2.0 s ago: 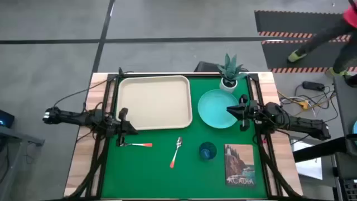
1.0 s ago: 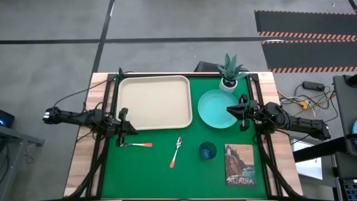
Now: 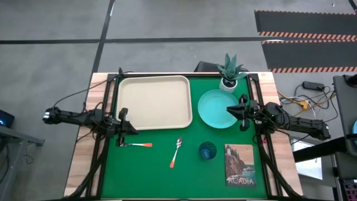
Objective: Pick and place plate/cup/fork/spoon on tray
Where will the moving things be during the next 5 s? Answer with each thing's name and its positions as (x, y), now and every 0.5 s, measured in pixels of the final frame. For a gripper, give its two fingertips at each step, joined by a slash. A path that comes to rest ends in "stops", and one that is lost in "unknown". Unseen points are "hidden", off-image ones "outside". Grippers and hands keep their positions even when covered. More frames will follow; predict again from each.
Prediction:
left gripper: (138, 132)/(138, 134) (138, 132)/(137, 134) (135, 130)/(134, 132) (129, 125)/(128, 127) (139, 113)/(138, 115) (153, 110)/(153, 111) (175, 119)/(175, 121) (185, 133)/(184, 135) (177, 144)/(176, 147) (173, 148)/(176, 151) (170, 152)/(176, 155)
right gripper: (226, 108)/(226, 110) (227, 107)/(227, 110) (229, 105)/(229, 107) (233, 101)/(233, 103) (234, 99)/(234, 102) (235, 98)/(234, 101) (235, 97)/(235, 100) (234, 98)/(234, 100) (237, 96)/(237, 98) stops

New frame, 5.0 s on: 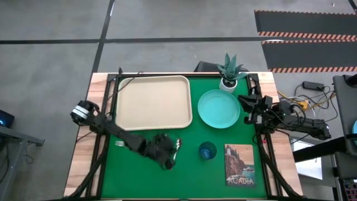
spoon with orange handle: (176, 152) (176, 152) (176, 152) (176, 152) (176, 153) (176, 151) (175, 138) (164, 118) hidden hidden hidden
left gripper: (170, 152)/(176, 155) (170, 154)/(177, 156) (170, 154)/(177, 156) (171, 154)/(177, 156) (172, 154)/(176, 156) (173, 152)/(175, 153) (171, 141)/(173, 142) (161, 121)/(163, 122) (151, 112)/(153, 113) (142, 110)/(144, 110) (133, 108)/(135, 108)

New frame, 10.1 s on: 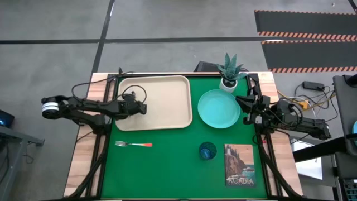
left gripper: (129, 108)/(132, 108) (129, 108)/(132, 108) (129, 108)/(132, 108) (130, 108)/(132, 108) (130, 107)/(132, 108) (128, 106)/(132, 107) (126, 106)/(132, 107) (133, 109)/(139, 111) (144, 123)/(150, 126) (142, 129)/(146, 134) (140, 135)/(141, 141)

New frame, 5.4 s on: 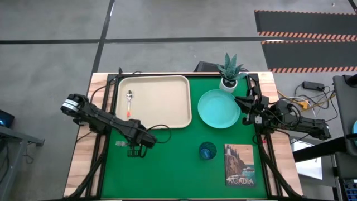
fork with orange handle: (133, 144) (133, 144) (133, 144) (133, 144) (134, 144) (134, 145) (140, 143) (153, 133) (153, 123) (144, 111) (139, 107)
left gripper: (138, 140)/(138, 147) (137, 140)/(137, 148) (136, 141)/(136, 147) (136, 143)/(136, 146) (136, 144)/(136, 146) (136, 144)/(136, 146) (142, 143)/(142, 144) (155, 134)/(153, 135) (154, 123)/(152, 124) (145, 112)/(143, 112) (140, 108)/(138, 108)

